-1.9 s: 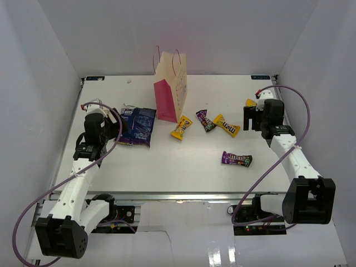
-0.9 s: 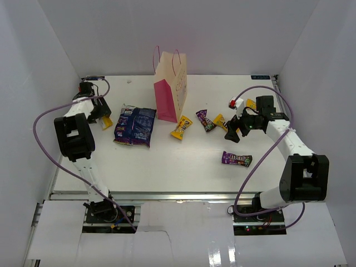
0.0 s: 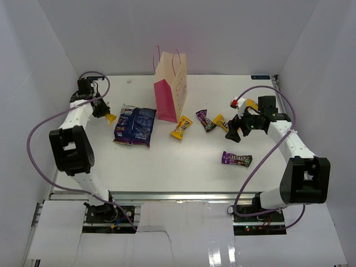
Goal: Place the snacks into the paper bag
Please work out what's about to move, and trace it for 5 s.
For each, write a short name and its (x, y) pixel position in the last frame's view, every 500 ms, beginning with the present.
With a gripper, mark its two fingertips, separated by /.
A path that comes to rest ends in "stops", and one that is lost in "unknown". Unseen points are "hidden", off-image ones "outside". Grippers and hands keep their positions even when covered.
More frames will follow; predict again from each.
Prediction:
yellow candy packet: (108, 115) (157, 61) (168, 58) hidden hidden hidden hidden hidden hidden hidden hidden
yellow candy packet: (226, 125) (226, 125) (226, 125) (226, 125) (226, 125) (228, 124) (220, 107) (169, 81) (164, 59) hidden hidden
robot's left gripper: (107, 114)/(109, 112) (156, 59)/(159, 58) (166, 56)/(170, 56) (159, 55)/(175, 56) (140, 90)/(158, 89) (136, 126)/(151, 122) (134, 126)/(149, 121) (131, 126)/(146, 121) (130, 129)/(145, 123) (132, 131)/(147, 125) (130, 134)/(146, 128)
robot's right gripper: (226, 136)/(235, 125) (226, 136)/(235, 125) (227, 136)/(236, 124) (226, 134)/(237, 124) (226, 128)/(236, 118) (226, 126)/(229, 122) (225, 112)/(225, 112) (168, 79)/(168, 79) (164, 56)/(165, 56) (164, 54)/(171, 53) (158, 82)/(165, 68)

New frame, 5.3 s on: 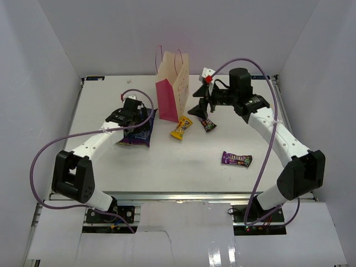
large blue snack bag: (135, 126) (135, 126) (135, 126) (135, 126) (130, 124) (117, 122) (119, 96) (123, 65) (139, 51) (156, 41) (163, 52)
robot's left gripper: (129, 131)/(146, 128) (127, 158)/(138, 145) (124, 153)/(126, 137) (126, 141)/(125, 131) (127, 132)/(127, 132) (113, 111)/(114, 111) (109, 95)/(109, 95) (118, 54)/(119, 54) (151, 32)/(151, 32) (157, 24)/(158, 24) (165, 37)/(165, 37)
robot's right gripper: (188, 111)/(193, 95) (213, 130)/(219, 118) (213, 132)/(219, 120) (214, 135)/(220, 124) (215, 138)/(220, 126) (215, 137)/(221, 126) (216, 137)/(222, 126) (216, 137)/(222, 126) stops

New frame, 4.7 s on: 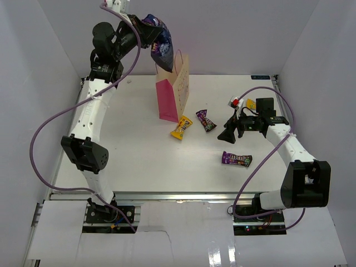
large blue snack bag: (160, 43) (164, 55) (166, 64) (169, 73) (171, 78) (171, 78) (171, 78) (171, 78) (171, 78) (171, 78) hidden
purple candy packet: (206, 121) (206, 121) (206, 121) (206, 121) (206, 121) (205, 122) (204, 127) (203, 129) (204, 125) (176, 79) hidden
robot's left gripper: (160, 27)/(160, 27) (166, 40)/(166, 40) (168, 54)/(169, 54) (165, 50)/(171, 52) (152, 72)/(163, 75) (141, 131)/(153, 130) (145, 134)/(155, 130) (146, 135)/(155, 131) (148, 137)/(158, 133) (153, 143)/(164, 140) (152, 140)/(163, 138)
robot's right gripper: (218, 137)/(224, 126) (218, 137)/(225, 126) (218, 137)/(224, 127) (218, 138)/(224, 127) (219, 129)/(231, 122) (206, 118)/(215, 112) (202, 126)/(208, 123) (201, 127)/(207, 124) (205, 133)/(206, 132) (178, 75)/(179, 73) (164, 62)/(166, 61)

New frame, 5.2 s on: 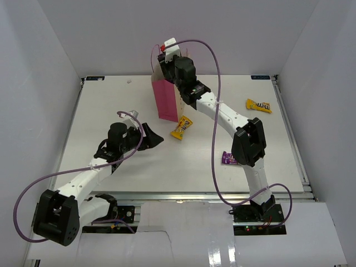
yellow candy packet: (181, 127) (181, 127) (181, 127) (182, 127) (171, 60) (174, 65) hidden hidden hidden hidden hidden
purple candy packet: (236, 159) (236, 159) (236, 159) (236, 159) (236, 159) (237, 159) (239, 158) (233, 152) (182, 109) (166, 59) (173, 76)
robot's left gripper: (152, 141)/(163, 139) (169, 134)/(180, 137) (174, 127)/(186, 131) (178, 133)/(181, 134) (169, 67)/(172, 68) (165, 68)/(178, 69) (146, 70)/(163, 71) (135, 125)/(151, 123) (137, 131)/(151, 128) (136, 133)/(150, 129) (139, 134)/(152, 131)
robot's right gripper: (163, 61)/(172, 57) (175, 81)/(186, 66) (224, 140)/(233, 130) (223, 141)/(232, 130) (226, 153)/(232, 142) (230, 157)/(235, 143) (233, 161)/(235, 149) (234, 156)/(234, 156) (180, 109)/(180, 108) (163, 55)/(166, 54) (164, 52)/(179, 42)

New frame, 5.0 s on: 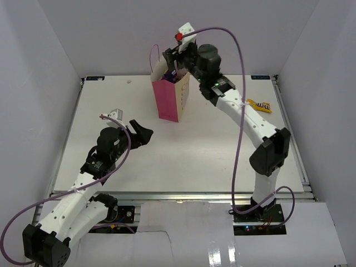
yellow candy packet: (259, 106) (259, 106) (259, 106) (259, 106) (258, 107) (227, 129) (205, 138) (204, 134) (202, 133) (194, 130) (172, 84)
robot's left gripper: (139, 134)/(152, 131) (145, 132)/(158, 130) (149, 133)/(161, 131) (152, 134)/(164, 131) (157, 133)/(168, 131) (189, 130)/(199, 127) (200, 131)/(210, 126) (194, 132)/(205, 126) (196, 130)/(201, 127) (194, 129)/(197, 128) (168, 82)/(173, 81)
robot's right gripper: (164, 52)/(179, 42) (240, 94)/(252, 85) (261, 107)/(268, 95) (257, 109)/(261, 99) (258, 109)/(259, 108) (226, 129)/(226, 129) (204, 136)/(204, 136) (203, 130)/(203, 129) (201, 132)/(201, 132) (197, 138)/(201, 131) (212, 133)/(218, 122)

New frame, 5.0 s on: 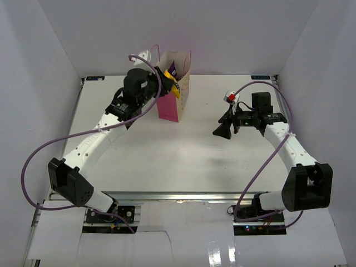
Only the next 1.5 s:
yellow candy packet: (172, 84) (173, 79) stops
robot's left gripper: (168, 82)/(173, 81) (168, 54)/(175, 53) (152, 62)/(171, 62) (130, 120)/(147, 121)
robot's right gripper: (212, 133)/(218, 122) (221, 133)/(228, 122) (232, 126)/(244, 116) (245, 113)/(262, 106)

